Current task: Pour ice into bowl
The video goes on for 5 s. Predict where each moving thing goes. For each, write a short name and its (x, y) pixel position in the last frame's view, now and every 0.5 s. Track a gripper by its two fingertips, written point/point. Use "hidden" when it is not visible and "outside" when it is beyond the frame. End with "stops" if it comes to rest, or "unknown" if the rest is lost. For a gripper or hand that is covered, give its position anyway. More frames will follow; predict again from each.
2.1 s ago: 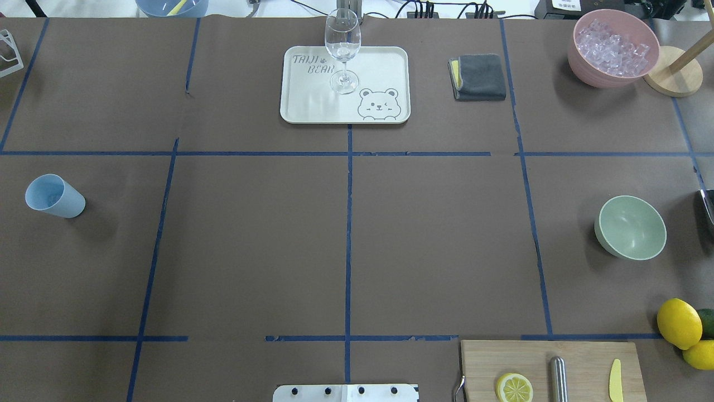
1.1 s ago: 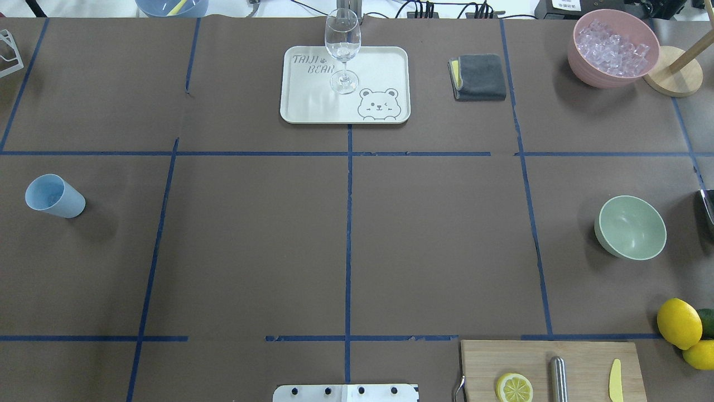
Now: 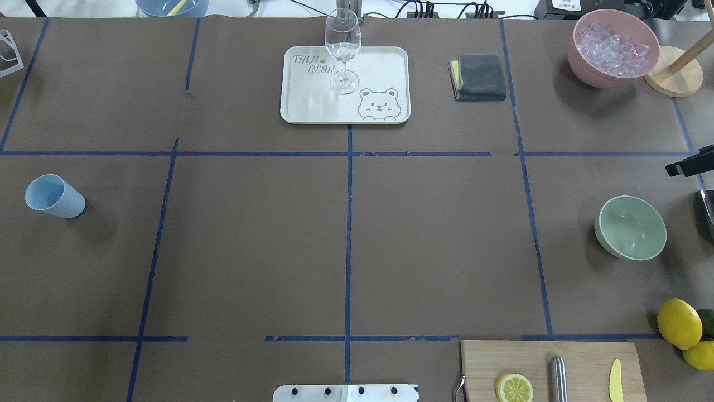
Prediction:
green bowl: (630, 228) (630, 228) (630, 228) (607, 217) (489, 189) (365, 199) (264, 218) (240, 231) stops
robot's right gripper: (670, 171)/(701, 155) (627, 202)/(659, 188) (628, 221)/(649, 210) (619, 208)/(621, 207) (512, 184)/(513, 183) (382, 195)/(384, 195) (296, 217)/(298, 217) (270, 227)/(274, 227) (268, 198)/(296, 199) (386, 144)/(430, 139) (565, 101)/(603, 86)

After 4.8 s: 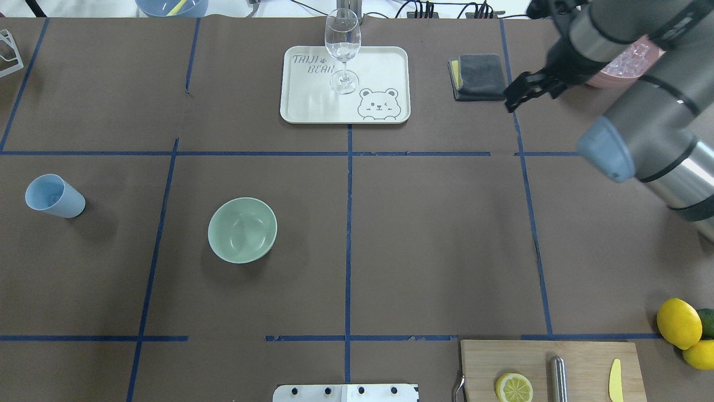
robot's left gripper: outside outside outside outside outside/(7, 185) outside/(39, 214) (21, 213)/(64, 215) (36, 207)/(76, 212) (40, 206)/(78, 211) (37, 196)/(74, 200) (43, 192)/(77, 195)
robot's right gripper: (503, 110)/(543, 98) (682, 103)/outside outside outside outside outside outside outside outside outside outside

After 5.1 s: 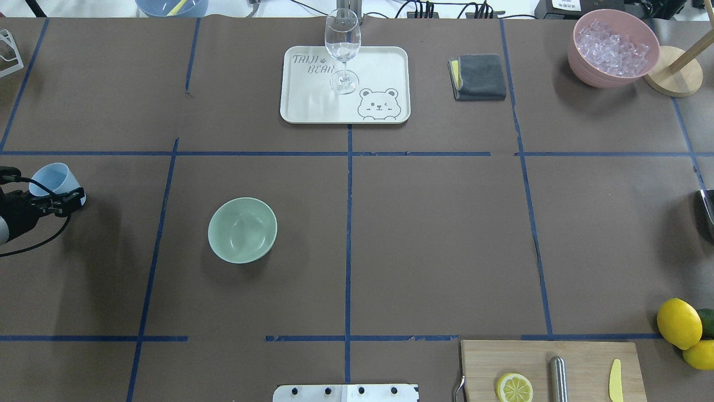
light blue cup: (57, 185) (59, 168) (63, 137) (77, 125) (94, 118) (131, 138) (168, 159) (201, 179) (206, 183) stops
small batch of ice cubes: hidden hidden (68, 145) (82, 132) (98, 123) (132, 144) (167, 165) hidden hidden hidden hidden
robot's left gripper: (45, 191)/(78, 194) (46, 170)/(76, 175) (55, 137)/(85, 154) (80, 120)/(109, 140) (82, 107)/(113, 130) (119, 121)/(147, 144) (150, 141)/(175, 164) (190, 159)/(203, 181) (200, 164)/(203, 184) (204, 169)/(199, 186) (204, 171)/(198, 188)

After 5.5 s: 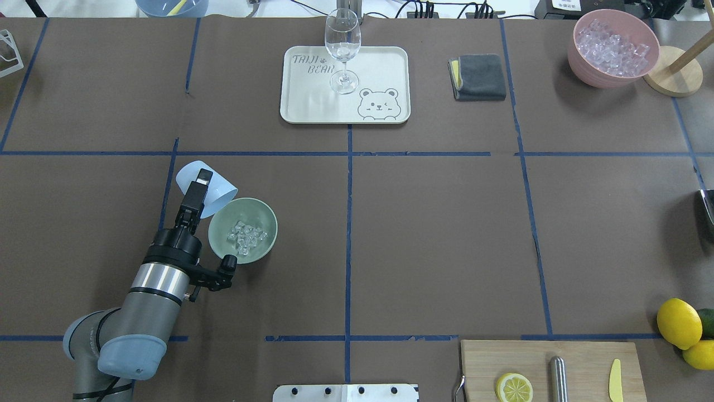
light blue cup: (206, 189) (202, 183) (197, 177) (193, 173) (192, 179) (181, 189) (121, 198) (58, 201) (30, 205) (40, 205) (49, 205)
robot's left gripper: (204, 172)/(199, 189) (201, 167)/(201, 185) (182, 160)/(208, 180) (185, 156)/(221, 167) (189, 159)/(223, 166) (176, 181)/(206, 191) (119, 196)/(146, 203) (44, 201)/(72, 204) (20, 207)/(51, 210) (31, 207)/(61, 210) (37, 207)/(70, 210)

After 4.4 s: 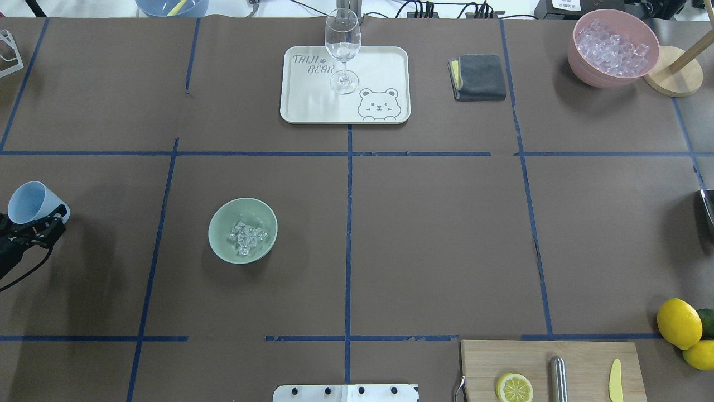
light blue cup: (38, 205) (48, 204) (50, 208) (48, 204) stops
robot's left gripper: (28, 207)/(58, 210) (40, 206)/(69, 209) (26, 209)/(67, 214) outside/(40, 184) outside outside outside outside outside outside outside
robot's right gripper: outside outside outside outside outside outside outside outside (630, 162)/(663, 142) (451, 189)/(491, 177) (296, 204)/(345, 198)

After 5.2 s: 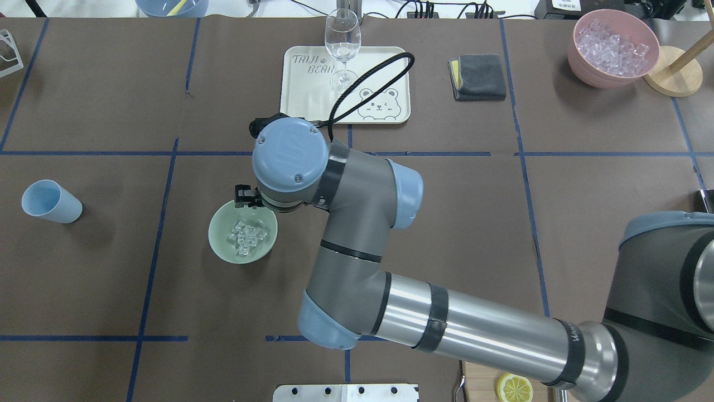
green bowl: (242, 230) (242, 230) (242, 230) (239, 232) (265, 218) (306, 196) (422, 182) (551, 192) (605, 216) (616, 224) (616, 224)
small batch of ice cubes: (247, 237) (247, 237) (246, 237) (243, 238) (268, 225) (305, 206) (416, 192) (538, 202) (591, 225) (603, 232) (604, 232)
robot's right gripper: (258, 204)/(306, 200) (248, 221)/(292, 220) (258, 230)/(291, 228) (273, 230)/(274, 230) (266, 221)/(268, 220) (320, 197)/(322, 197) (445, 172)/(447, 172) (573, 181)/(574, 180) (628, 210)/(629, 209) (629, 216)/(637, 212) (654, 189)/(685, 178)

